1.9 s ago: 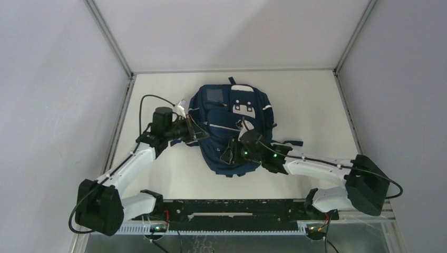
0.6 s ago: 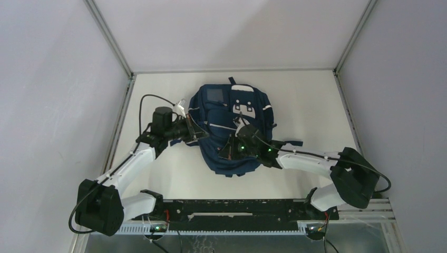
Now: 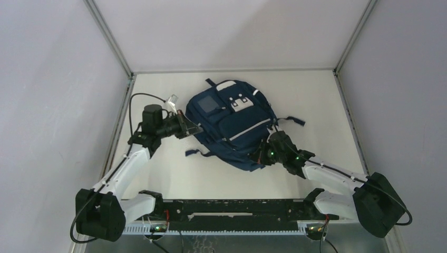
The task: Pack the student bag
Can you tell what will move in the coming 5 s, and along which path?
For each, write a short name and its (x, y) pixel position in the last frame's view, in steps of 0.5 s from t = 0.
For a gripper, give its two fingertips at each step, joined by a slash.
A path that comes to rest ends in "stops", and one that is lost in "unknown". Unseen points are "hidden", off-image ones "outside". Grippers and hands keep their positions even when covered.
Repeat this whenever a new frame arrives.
robot's left gripper: (202, 129)/(202, 129) (215, 139)/(219, 138) (223, 147)/(232, 146) (232, 146)/(232, 146) (233, 146)/(233, 146) (223, 135)/(223, 135) (210, 134)/(210, 134) (196, 124)/(203, 121) (201, 143)/(210, 139) (214, 151)/(221, 144) (214, 145)/(214, 145)
robot's right gripper: (251, 158)/(251, 158) (249, 158)/(249, 158) (253, 157)/(253, 157) (252, 159)/(252, 159) (239, 158)/(239, 158) (261, 145)/(261, 145) (265, 145)/(265, 145) (247, 157)/(247, 157) stops

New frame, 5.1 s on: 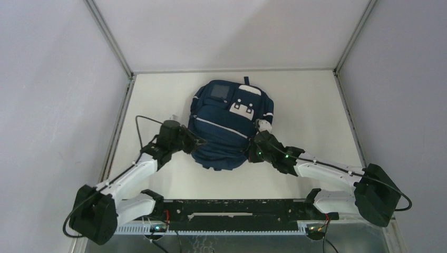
navy blue backpack: (229, 124) (227, 123) (226, 123) (226, 123) (227, 124) (223, 128) (221, 129) (225, 131) (227, 131) (228, 131) (236, 132)
robot's left gripper: (206, 141)/(206, 141) (192, 142)/(200, 136) (204, 148)/(212, 142) (214, 151)/(221, 144) (216, 149)/(216, 149) (201, 147)/(201, 147) (199, 147)/(199, 147) (219, 161)/(226, 161) (186, 137)/(195, 133) (186, 148)/(190, 145) (213, 157)/(221, 156)
robot's right gripper: (247, 153)/(247, 153) (247, 151)/(247, 151) (245, 151)/(245, 151) (245, 151)/(245, 151) (246, 152)/(246, 152) (253, 140)/(253, 140) (254, 138)/(254, 138) (256, 136)/(265, 135) (227, 147)/(236, 141) (213, 151)/(222, 144) (247, 138)/(257, 135)

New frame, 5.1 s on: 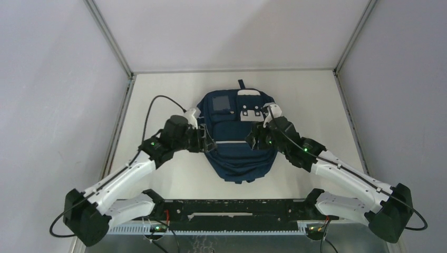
navy blue backpack: (238, 133) (238, 133) (238, 133) (239, 133) (238, 135) (234, 140) stops
robot's left gripper: (206, 145)/(216, 145) (200, 140)/(207, 146) (205, 144)/(207, 147) (208, 147)/(208, 147) (219, 162)/(219, 162) (235, 175)/(236, 177) (227, 155)/(236, 159) (220, 159)/(232, 155) (227, 160)/(233, 158) (230, 159)/(230, 159) (230, 158)/(230, 158)
robot's right gripper: (247, 138)/(257, 136) (245, 141)/(254, 139) (242, 144)/(251, 142) (242, 144)/(251, 141) (250, 147)/(259, 147) (248, 143)/(257, 144) (261, 143)/(271, 145) (245, 159)/(255, 159) (239, 171)/(247, 170) (235, 175)/(242, 174) (233, 176)/(240, 176)

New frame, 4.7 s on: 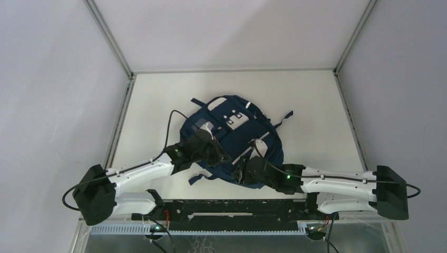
navy blue backpack: (233, 141) (233, 141) (231, 140) (228, 135) (226, 131) (227, 131) (226, 131) (227, 131) (232, 129) (236, 128) (233, 126)
robot's left gripper: (230, 158)/(230, 158) (230, 158)/(230, 158) (224, 151)/(224, 151) (208, 148)/(208, 148) (194, 122)/(203, 119) (212, 144)/(222, 141) (223, 157)/(235, 149) (226, 151)/(232, 145) (222, 147)/(226, 142) (221, 142)/(221, 142) (212, 136)/(212, 136)
robot's right gripper: (233, 175)/(241, 174) (239, 176)/(239, 176) (248, 166)/(248, 166) (265, 152)/(265, 152) (256, 153)/(256, 153) (252, 156)/(252, 156) (255, 155)/(255, 155) (254, 155)/(254, 155) (249, 161)/(249, 161) (258, 154)/(258, 154) (256, 146)/(256, 146)

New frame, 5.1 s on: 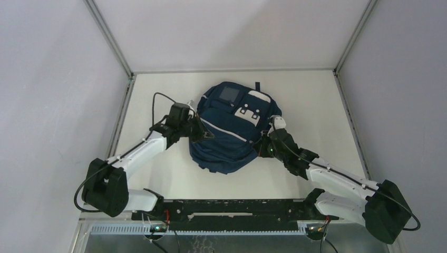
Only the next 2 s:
robot's left gripper: (212, 136)/(212, 136) (213, 136)/(213, 136) (206, 135)/(222, 135) (147, 121)/(168, 114) (141, 126)/(162, 118)
robot's right gripper: (256, 145)/(256, 145) (256, 140)/(257, 140) (274, 136)/(287, 138) (296, 117)/(314, 125) (304, 119)/(322, 128)

